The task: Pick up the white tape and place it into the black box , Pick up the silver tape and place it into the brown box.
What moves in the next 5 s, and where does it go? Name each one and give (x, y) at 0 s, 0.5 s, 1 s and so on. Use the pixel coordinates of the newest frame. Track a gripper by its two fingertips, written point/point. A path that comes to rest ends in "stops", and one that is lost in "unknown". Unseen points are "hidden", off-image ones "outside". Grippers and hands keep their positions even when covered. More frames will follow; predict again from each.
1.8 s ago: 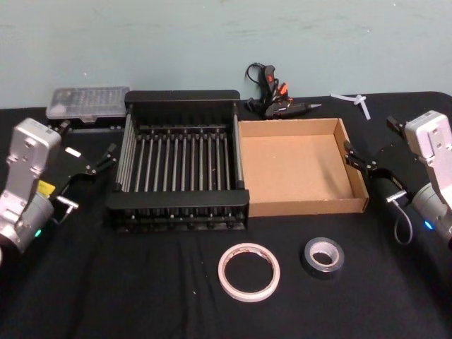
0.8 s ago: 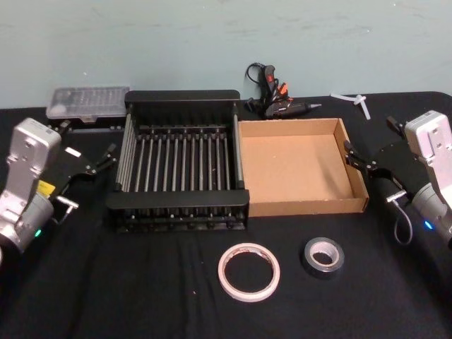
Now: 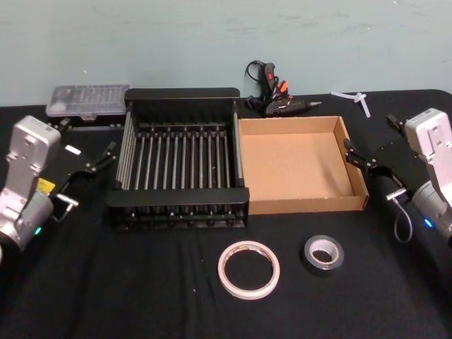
robot's right gripper: (345, 137)/(385, 116) (345, 137)/(385, 116) (345, 137)/(385, 116) (341, 138)/(381, 119) (337, 147)/(376, 129) (333, 166)/(371, 148) (329, 201)/(365, 179) (325, 229)/(360, 207) (317, 240)/(351, 219) (315, 243)/(348, 223) (316, 243)/(350, 223)

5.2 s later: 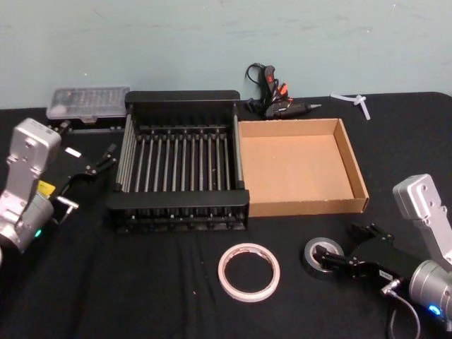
silver tape roll: (323, 256) (323, 256) (324, 254) (326, 252) (327, 248) (326, 226) (325, 193) (322, 157) (313, 145) (301, 148) (293, 151)
robot's right gripper: (316, 243)/(349, 222) (315, 243)/(349, 223) (320, 240)/(343, 225) (329, 235)/(337, 231) (331, 235)/(336, 231) (331, 218)/(336, 214) (330, 178)/(335, 174) (328, 137)/(334, 134) (317, 122)/(323, 119) (302, 125)/(308, 122) (297, 136)/(303, 133)

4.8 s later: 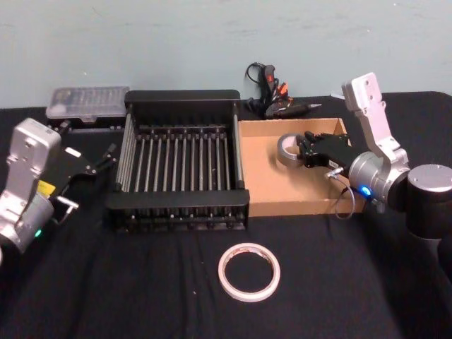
silver tape roll: (293, 150) (292, 152) (292, 161) stops
robot's right gripper: (298, 133)/(303, 130) (297, 135)/(303, 133) (290, 136)/(307, 130) (283, 139)/(315, 127) (283, 137)/(316, 123) (287, 128)/(321, 113) (285, 166)/(319, 144) (274, 222)/(305, 195) (256, 255)/(285, 224) (250, 260)/(279, 229) (246, 262)/(275, 231)

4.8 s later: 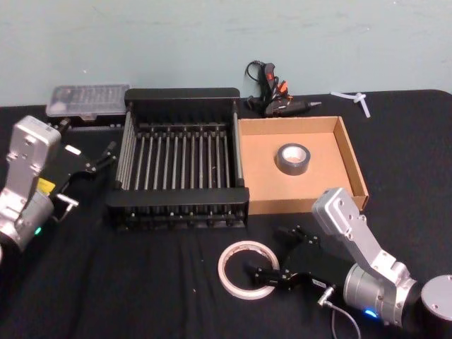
white tape roll: (249, 271) (249, 271) (249, 271) (249, 271) (249, 271) (249, 275) (252, 278) (249, 275) (248, 247) (241, 213) (227, 167)
robot's right gripper: (247, 261)/(276, 230) (245, 263)/(274, 232) (245, 264)/(273, 233) (245, 263)/(274, 233) (249, 258)/(269, 237) (257, 251)/(264, 245) (260, 250)/(263, 247) (257, 249)/(260, 245) (256, 227)/(259, 224) (252, 184)/(256, 180) (240, 140)/(244, 137)

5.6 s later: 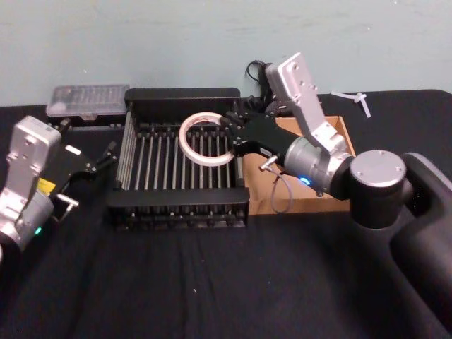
white tape roll: (207, 139) (206, 150) (204, 160) (203, 169) stops
robot's right gripper: (220, 117)/(224, 115) (209, 122)/(213, 120) (208, 124)/(212, 121) (201, 126)/(216, 116) (193, 132)/(223, 112) (203, 113)/(238, 93) (252, 91)/(290, 75) (297, 105)/(336, 93) (306, 130)/(344, 118) stops

